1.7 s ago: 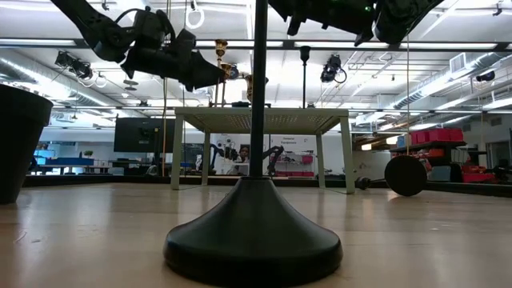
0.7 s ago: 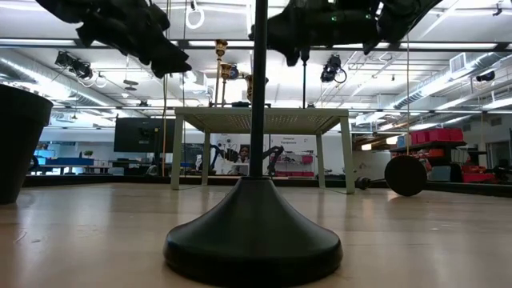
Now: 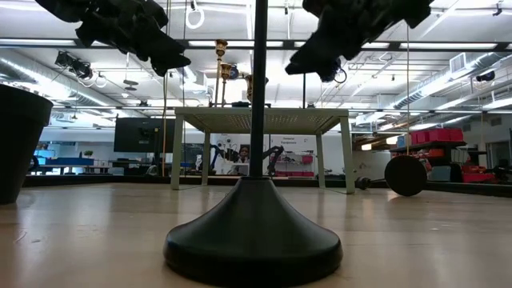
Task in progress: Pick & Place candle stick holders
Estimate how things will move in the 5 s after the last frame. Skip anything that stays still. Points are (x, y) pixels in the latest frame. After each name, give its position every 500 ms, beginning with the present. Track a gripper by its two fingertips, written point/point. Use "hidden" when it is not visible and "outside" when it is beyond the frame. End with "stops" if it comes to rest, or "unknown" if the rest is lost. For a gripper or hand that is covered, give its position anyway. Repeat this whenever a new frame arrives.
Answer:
gold candlestick holder: (255, 150) (255, 150) (255, 150) (255, 138) (256, 117) (255, 88) (253, 48) (250, 16) (241, 18) (234, 20) (234, 22)
robot's left gripper: (190, 62)/(184, 51) (191, 62)/(184, 51) (191, 62)/(184, 51) (191, 62)/(184, 51) (191, 62)/(184, 51) (191, 62)/(185, 51) (194, 56)/(187, 44) (203, 41)/(196, 30) (212, 20)/(207, 7) (229, 28)/(226, 15) (246, 29)/(244, 16)
robot's right gripper: (291, 64)/(289, 71) (279, 95)/(279, 99) (256, 124)/(258, 128) (243, 129)/(247, 132) (244, 130)/(245, 130) (259, 34)/(259, 34) outside outside (236, 5)/(236, 6) stops

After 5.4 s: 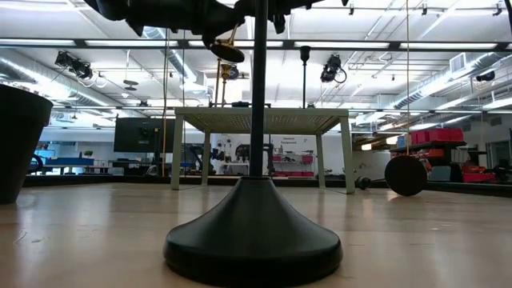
gold candlestick holder: (234, 22) (234, 25) (226, 34) (215, 46) (211, 57) (206, 68) (209, 72) stops
robot's left gripper: (245, 21)/(244, 18) (244, 23)/(244, 22) (237, 34)/(237, 33) (217, 48)/(217, 48) (209, 58)/(209, 57) (213, 70)/(213, 70) (218, 80)/(218, 80) (218, 85)/(218, 82) (216, 78)/(217, 72) (213, 83)/(213, 76) (197, 79)/(195, 71)
robot's right gripper: (236, 8)/(236, 8) (236, 8)/(237, 10) (252, 10)/(253, 17) (274, 16)/(274, 23) (281, 25)/(282, 31) (280, 25)/(281, 30) (280, 26)/(281, 30) (281, 28)/(282, 33) (285, 33)/(285, 38) (307, 54)/(309, 58) (344, 72)/(348, 73)

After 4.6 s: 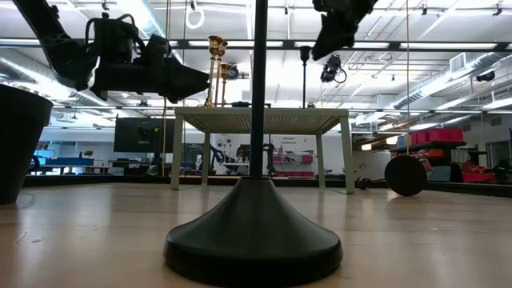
black candlestick holder: (391, 177) (391, 177) (391, 177) (391, 177) (391, 177) (391, 177) (398, 177) (401, 177) (386, 149) (368, 112) (356, 62)
robot's left gripper: (212, 84)/(211, 77) (194, 79)/(192, 71) (190, 79)/(188, 71) (188, 88)/(186, 79) stops
robot's right gripper: (313, 56)/(315, 60) (352, 83)/(356, 84) (374, 140)/(382, 142) (379, 160)/(387, 163) (379, 171)/(387, 174) (380, 178)/(389, 181) (384, 184)/(393, 187) (388, 184)/(389, 184) (368, 164)/(368, 164) (356, 111)/(356, 111) (346, 58)/(346, 58)

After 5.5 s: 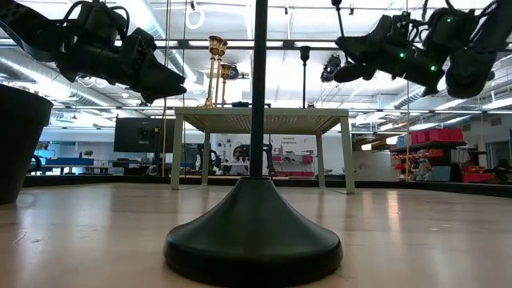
black candlestick holder: (346, 42) (330, 50) (314, 58) (304, 65) (302, 72) (299, 76) (301, 75) (304, 74) (307, 73) stops
robot's right gripper: (336, 41)/(336, 41) (304, 51)/(304, 51) (299, 65)/(299, 65) (297, 70)/(297, 70) (292, 78)/(292, 78) (290, 85)/(290, 85) (291, 86)/(291, 88) (291, 85)/(291, 88) (291, 83)/(291, 87) (300, 67)/(300, 73) (323, 63)/(323, 69)

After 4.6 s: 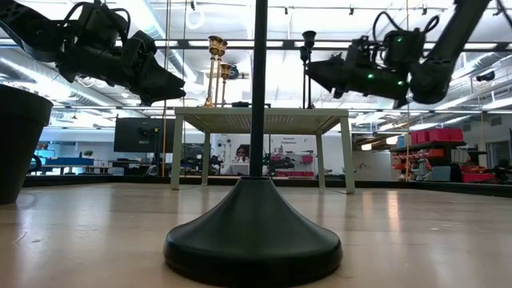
black candlestick holder: (255, 144) (255, 144) (255, 144) (255, 144) (255, 144) (255, 144) (255, 144) (255, 144) (273, 141) (292, 119) (283, 46)
robot's right gripper: (305, 65)/(304, 72) (327, 61)/(327, 67) (347, 36)/(337, 49) (362, 9)/(347, 30) (360, 4)/(340, 35) outside/(312, 26) outside outside outside outside outside

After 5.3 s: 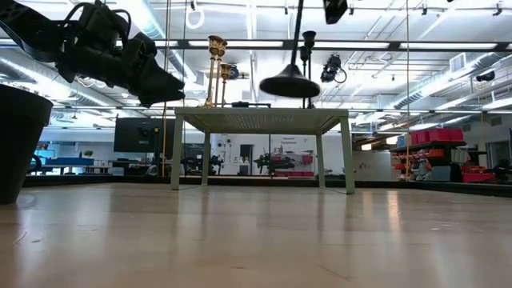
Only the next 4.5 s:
black candlestick holder: (297, 28) (317, 33) (319, 52) (320, 59) (318, 61) stops
robot's right gripper: outside outside/(308, 0) (310, 32)/(310, 33) (309, 44)/(309, 44) (306, 48)/(306, 48) (306, 47)/(307, 47) (299, 51)/(299, 52) stops

